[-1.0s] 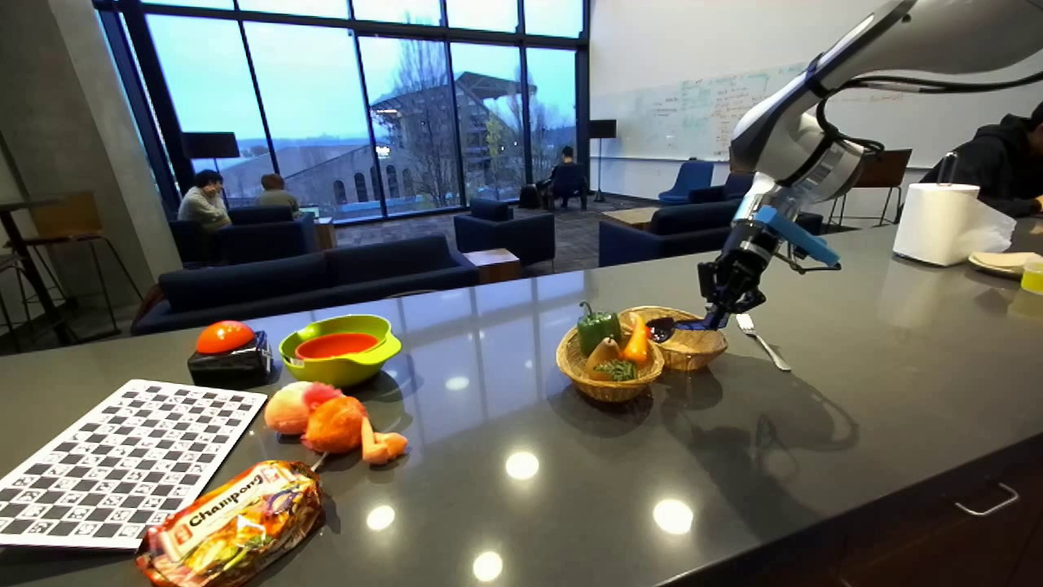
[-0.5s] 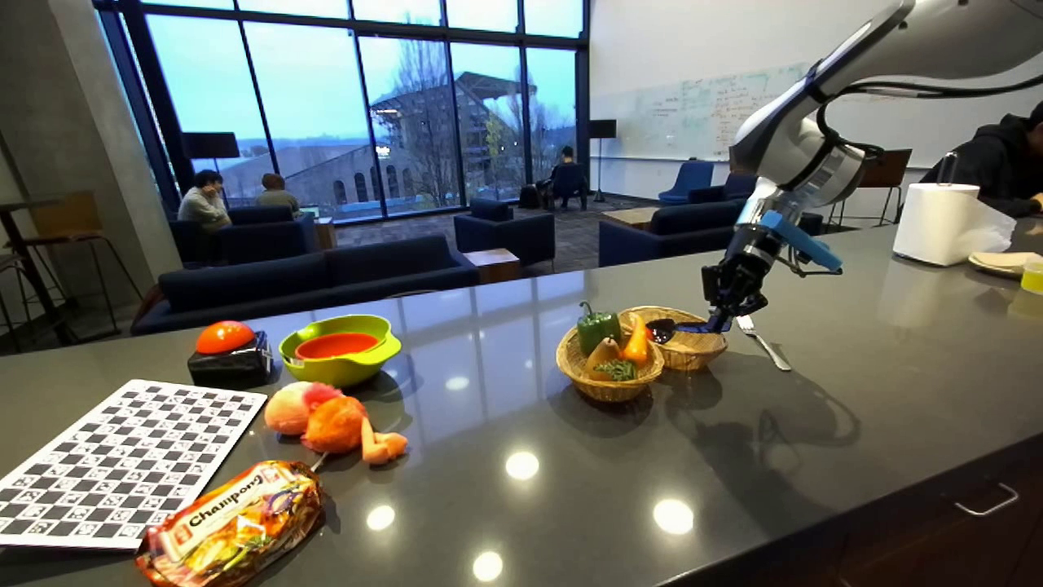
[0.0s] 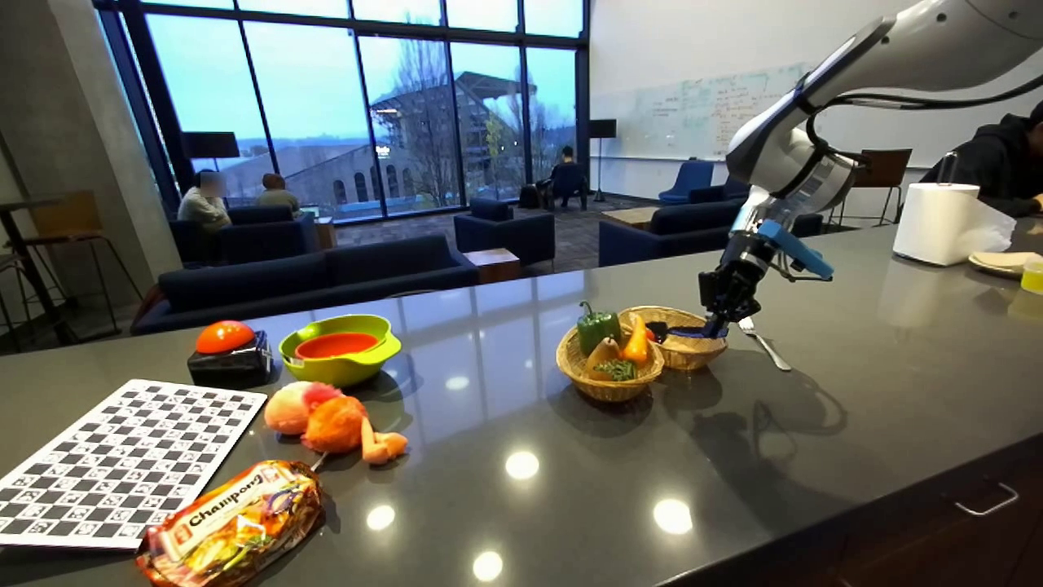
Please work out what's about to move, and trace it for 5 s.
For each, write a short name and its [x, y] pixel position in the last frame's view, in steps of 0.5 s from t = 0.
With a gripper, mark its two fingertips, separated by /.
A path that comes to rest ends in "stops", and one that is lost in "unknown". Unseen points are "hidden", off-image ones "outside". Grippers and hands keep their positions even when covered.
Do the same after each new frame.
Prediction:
blue spoon: [681, 333] [674, 327] [669, 318] [666, 314] [662, 311] [665, 303] [669, 293] [671, 280] [671, 263] [671, 258] [666, 267]
small red tomato: [627, 334] [631, 330] [632, 321] [632, 316] [631, 312] [635, 303] [641, 292] [643, 279] [644, 261] [643, 255] [637, 266]
gripper: [709, 339]/[708, 339] [703, 333]/[702, 332] [704, 322]/[703, 321] [702, 314]/[701, 312] [704, 314]/[704, 312] [703, 315]/[702, 313] [706, 301]/[706, 299] [707, 291]/[707, 289] [710, 270]/[710, 268] [712, 264]/[711, 263] [709, 276]/[708, 274]

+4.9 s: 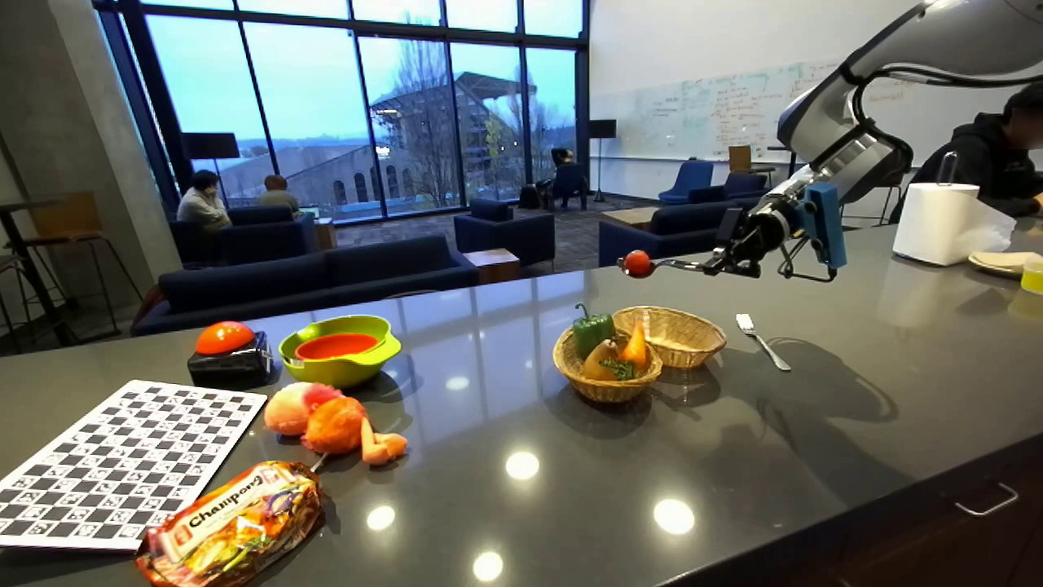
blue spoon: [667, 264] [663, 285] [663, 306] [665, 321] [663, 323] [664, 300] [667, 278] [684, 262] [693, 257] stops
small red tomato: [637, 263] [634, 285] [632, 306] [632, 321] [631, 324] [634, 302] [640, 280] [659, 260] [669, 254] stops
gripper: [709, 274]/[708, 272] [708, 292]/[707, 291] [707, 311]/[706, 310] [707, 329]/[706, 327] [705, 329]/[704, 328] [704, 312]/[703, 311] [712, 287]/[711, 285] [728, 272]/[727, 270] stops

